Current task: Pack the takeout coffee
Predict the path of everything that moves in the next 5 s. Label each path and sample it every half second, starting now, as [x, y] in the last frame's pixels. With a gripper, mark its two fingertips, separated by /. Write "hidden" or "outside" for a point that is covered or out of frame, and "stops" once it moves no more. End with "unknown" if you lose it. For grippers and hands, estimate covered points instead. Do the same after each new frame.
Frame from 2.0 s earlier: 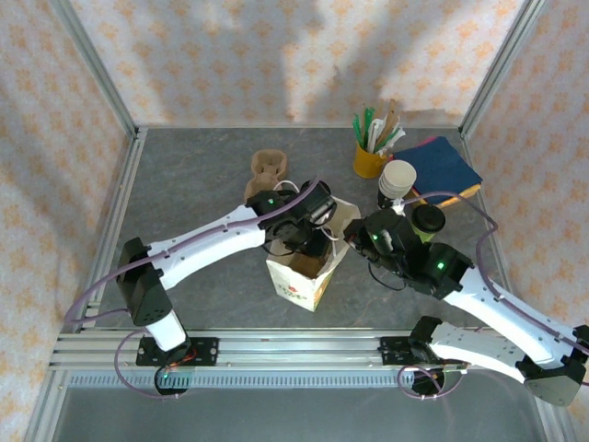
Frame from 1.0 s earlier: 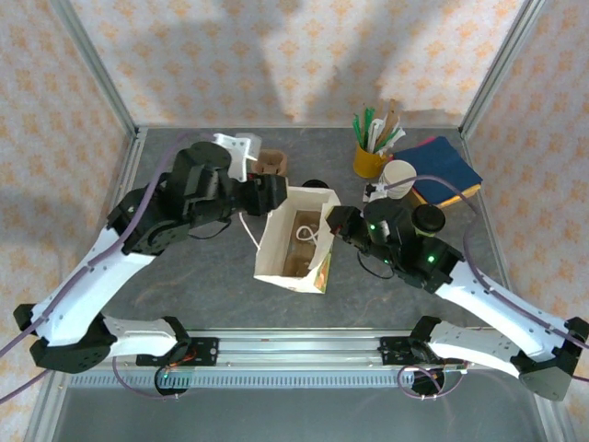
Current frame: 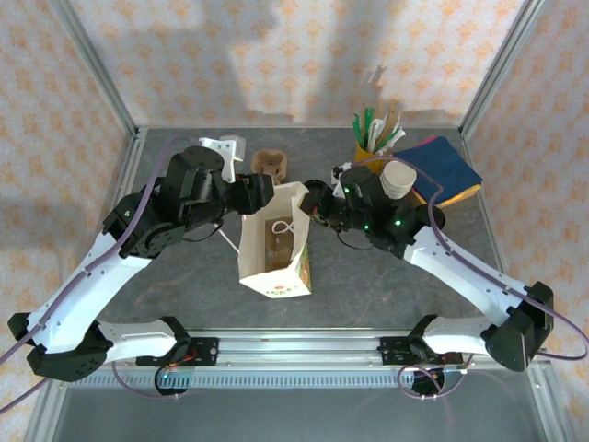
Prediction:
white paper bag: [275, 241] [283, 236] [287, 231] stops
brown pulp cup carrier: [281, 250] [286, 245] [290, 242] stops
robot's left gripper: [254, 182]/[270, 181] [254, 184]/[270, 184] [253, 187]/[270, 187] [248, 185]/[265, 184] [211, 172]/[239, 167] [181, 166]/[217, 156] [175, 187]/[211, 177] [179, 187]/[215, 179] [183, 189]/[219, 183] [185, 193]/[220, 187] [185, 193]/[220, 188]
robot's right gripper: [300, 204]/[300, 204] [309, 199]/[309, 199] [313, 195]/[313, 195] [313, 183]/[321, 186] [335, 162]/[354, 170] [397, 159]/[422, 176] [427, 194]/[457, 219] [420, 210]/[447, 229] [417, 213]/[444, 229] [419, 210]/[445, 223] [419, 206]/[445, 218]

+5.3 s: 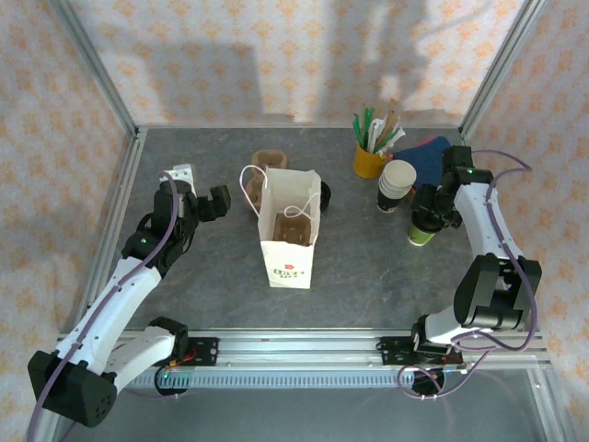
green coffee cup with black lid: [425, 225] [425, 225] [425, 225] [425, 225] [412, 228] [381, 238] [361, 244] stops
robot's right gripper: [418, 208]/[444, 219] [419, 208]/[445, 220] [418, 213]/[443, 224] [418, 215]/[442, 226] [406, 217]/[428, 227] [371, 226]/[393, 233] [353, 234]/[377, 240] [350, 233]/[376, 239] stops

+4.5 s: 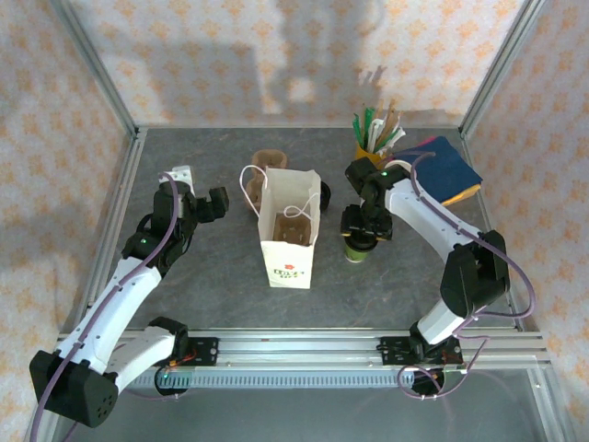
green coffee cup with black lid: [359, 242] [358, 243] [356, 243] [347, 229] [338, 205] [332, 182] [321, 188] [309, 202] [305, 212] [304, 221] [303, 228]
robot's left gripper: [184, 196]/[218, 190] [184, 196]/[218, 190] [184, 196]/[218, 190] [185, 196]/[216, 190] [207, 214]/[233, 210] [239, 250]/[263, 250] [253, 256]/[277, 256] [250, 252]/[275, 253] [248, 249]/[274, 249] [246, 242]/[272, 243] [244, 242]/[272, 244]
robot's right gripper: [349, 234]/[375, 237] [347, 235]/[373, 237] [349, 235]/[371, 237] [340, 226]/[362, 227] [336, 201]/[359, 204] [335, 173]/[358, 178] [319, 176]/[343, 180] [306, 195]/[330, 196] [296, 210]/[319, 209] [289, 218]/[311, 214] [291, 229]/[312, 224]

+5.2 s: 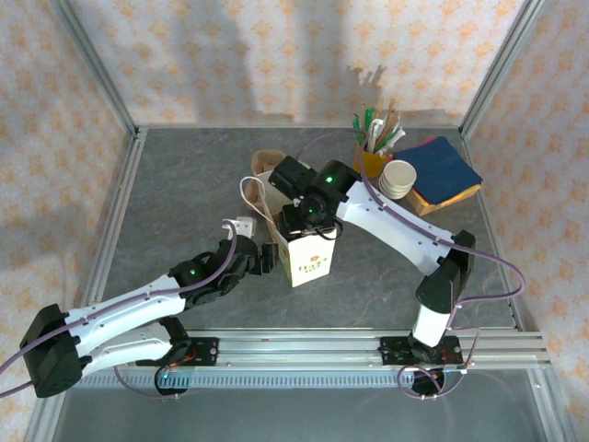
white paper bag: [299, 227] [310, 233] [311, 236] stops
brown pulp cup carrier: [295, 237] [306, 242] [309, 246] [309, 247] stops
robot's left gripper: [244, 242]/[273, 245] [256, 241]/[284, 248] [261, 239]/[287, 249] [261, 240]/[287, 250] [261, 239]/[288, 250] [256, 238]/[284, 249] [256, 237]/[283, 249] [254, 238]/[282, 250] [252, 237]/[280, 248] stops
robot's right gripper: [290, 231]/[312, 227] [300, 245]/[322, 242] [299, 243]/[321, 240] [298, 241]/[320, 239] [302, 247]/[323, 244] [301, 252]/[323, 249] [303, 255]/[324, 252] [306, 259]/[327, 256] stops

